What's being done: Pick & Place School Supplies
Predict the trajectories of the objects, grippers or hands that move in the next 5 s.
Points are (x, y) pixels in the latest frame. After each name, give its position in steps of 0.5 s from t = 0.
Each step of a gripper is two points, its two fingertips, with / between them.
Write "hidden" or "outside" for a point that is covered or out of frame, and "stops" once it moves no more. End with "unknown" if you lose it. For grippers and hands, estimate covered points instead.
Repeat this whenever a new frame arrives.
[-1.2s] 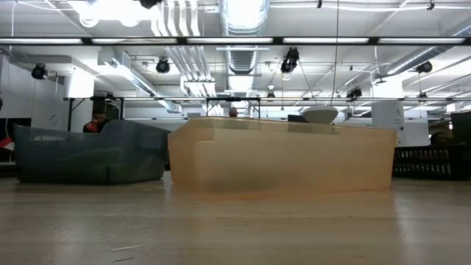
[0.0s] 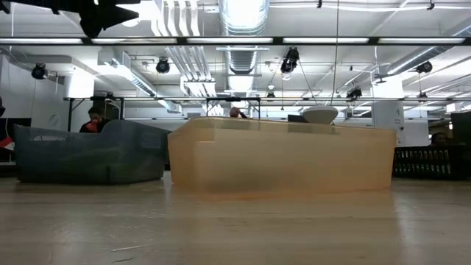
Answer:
robot's left gripper: (145, 20)/(147, 7) (141, 42)/(143, 29) (138, 61)/(142, 48) (130, 86)/(134, 73) (127, 96)/(131, 83) (128, 105)/(133, 94) stops
robot's right gripper: outside outside outside outside outside outside/(406, 1) stops

